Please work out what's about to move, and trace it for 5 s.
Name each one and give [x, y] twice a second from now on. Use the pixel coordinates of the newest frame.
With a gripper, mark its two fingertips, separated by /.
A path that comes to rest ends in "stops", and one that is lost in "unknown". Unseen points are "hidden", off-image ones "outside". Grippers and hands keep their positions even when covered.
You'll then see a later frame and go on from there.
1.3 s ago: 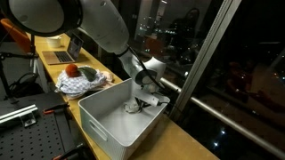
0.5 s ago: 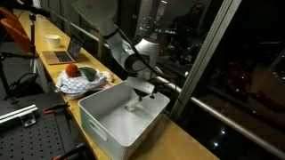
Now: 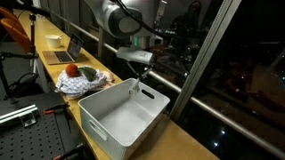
small white sock: [134, 88] [119, 75] [104, 62] [94, 55] [103, 68] [106, 72] stops
gripper: [141, 79]/[141, 79] [123, 49]/[123, 49] [101, 44]/[101, 44] [96, 43]/[95, 43] [102, 41]/[94, 39] [113, 45]/[100, 40] [121, 51]/[107, 46] [120, 51]/[106, 46] [120, 51]/[106, 46] [118, 52]/[104, 47] [105, 58]/[94, 53]

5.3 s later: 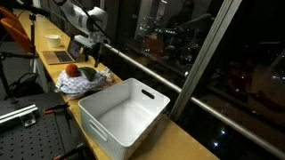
small white sock: [106, 72] [106, 72] [106, 72] [106, 72] [106, 72] [110, 73] [115, 75] [118, 78] [119, 79] hidden hidden
lavender checkered cloth: [80, 82] [80, 82] [80, 82] [80, 82] [81, 81] [85, 80] [88, 81] [88, 84] [91, 83] [102, 77] [118, 59]
red plush radish with green leaves: [79, 72] [79, 71] [79, 71] [78, 71] [81, 71] [88, 71] [91, 72] [90, 76] [86, 87] [76, 104] [71, 111]
gripper: [96, 67]/[87, 62] [87, 72]/[79, 68] [85, 73]/[77, 70] [84, 65]/[76, 64] [91, 77]/[84, 76] [95, 85]/[89, 82] [98, 83]/[96, 82] [99, 81]/[99, 81] [108, 75]/[108, 75] [117, 62]/[117, 62] [128, 44]/[128, 44]

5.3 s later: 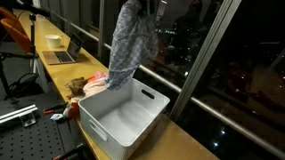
lavender checkered cloth: [130, 44] [142, 41] [142, 58] [130, 94] [126, 114] stops
gripper: [139, 23]/[139, 23] [155, 2]/[155, 2] [152, 36]/[152, 36] [147, 52]/[143, 51] [143, 52]/[131, 49] [119, 57]/[106, 53] [108, 63]/[97, 59] [103, 76]/[93, 71] [100, 84]/[90, 80] [100, 90]/[90, 86] [100, 95]/[91, 90]

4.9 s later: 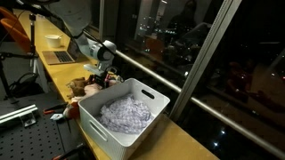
peach cloth: [94, 91] [95, 90] [97, 87] [95, 82] [91, 78] [90, 73] [103, 64] [115, 54] [126, 77] [124, 113] [123, 120]
pink and orange cloth: [101, 81] [103, 81] [105, 80] hidden hidden hidden hidden hidden [122, 86] [117, 98] [116, 101]
brown plush animal: [78, 87] [81, 86] [83, 85] [73, 77] [72, 77] [74, 79] stops
gripper: [100, 95]/[91, 90] [98, 92]/[94, 89] [98, 87]/[98, 86] [95, 78]/[95, 78] [89, 72]/[89, 72] [85, 64]/[85, 64] [87, 36]/[87, 36] [110, 29]/[110, 29] [128, 62]/[128, 62] [133, 66]/[125, 63] [123, 58]/[110, 54]

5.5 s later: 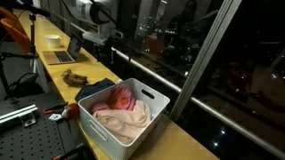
navy blue cloth: [94, 90] [94, 90] [94, 90] [94, 90] [94, 89] [94, 88] [98, 81] [103, 69] [108, 57] [128, 50] [131, 63]
gripper: [110, 67]/[100, 62] [105, 80]/[95, 75] [103, 90]/[94, 84] [99, 98]/[90, 92] [95, 99]/[90, 95] [94, 96]/[92, 95] [100, 82]/[99, 81] [105, 67]/[104, 67] [114, 50]/[113, 49] [137, 27]/[136, 27] [141, 44]/[139, 44]

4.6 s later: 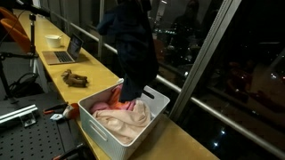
navy blue cloth: [133, 49] [131, 66] [122, 116] stops
gripper: [140, 27]/[138, 28] [141, 48]/[138, 48] [140, 52]/[129, 50] [114, 57]/[105, 53] [96, 73]/[89, 68] [82, 84]/[77, 80] [72, 96]/[69, 91] [71, 106]/[69, 100] [71, 115]/[70, 108] [71, 115]/[70, 108] [71, 120]/[71, 113]

